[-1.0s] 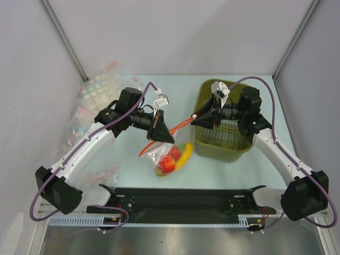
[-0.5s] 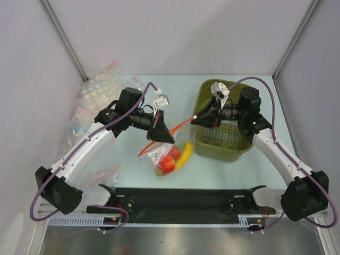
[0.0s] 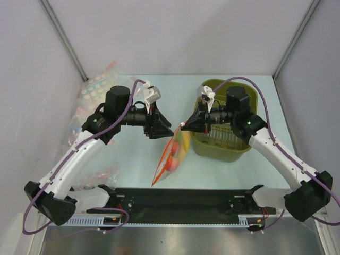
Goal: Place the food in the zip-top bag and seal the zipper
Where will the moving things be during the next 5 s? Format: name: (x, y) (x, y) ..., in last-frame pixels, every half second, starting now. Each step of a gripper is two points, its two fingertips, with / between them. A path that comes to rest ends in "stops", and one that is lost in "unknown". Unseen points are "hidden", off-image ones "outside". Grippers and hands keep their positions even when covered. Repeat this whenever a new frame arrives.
clear zip-top bag with orange zipper and toy food: (172, 153) (159, 160) (157, 148) (163, 147) (160, 149) (165, 147) (188, 140) (209, 134) (212, 137) (208, 144) (182, 145)
robot's left gripper: (172, 126)/(174, 134) (175, 116)/(179, 125) (172, 119)/(176, 130) (171, 121)/(175, 130) (173, 127)/(174, 129) (176, 128)/(176, 129) (176, 126)/(176, 127) (176, 127)/(176, 128) (174, 123)/(174, 124) (172, 127)/(172, 128) (152, 110)/(163, 116)
robot's right gripper: (181, 127)/(181, 127) (170, 133)/(170, 133) (169, 131)/(169, 131) (169, 133)/(169, 133) (169, 134)/(169, 134) (178, 129)/(178, 129) (201, 112)/(201, 112) (232, 104)/(232, 104) (239, 111)/(239, 111) (234, 125)/(234, 125) (203, 137)/(212, 132)

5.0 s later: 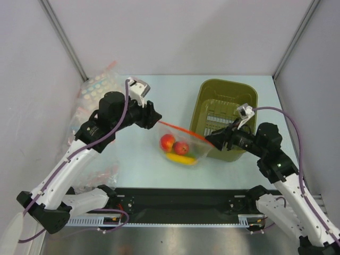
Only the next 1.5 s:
robot's left gripper: (153, 111)/(162, 116) (142, 102)/(161, 106) (139, 104)/(156, 103) (126, 105)/(142, 105)
robot's right gripper: (206, 135)/(212, 132) (209, 101)/(226, 106) (213, 99)/(231, 105) (217, 97)/(234, 102)

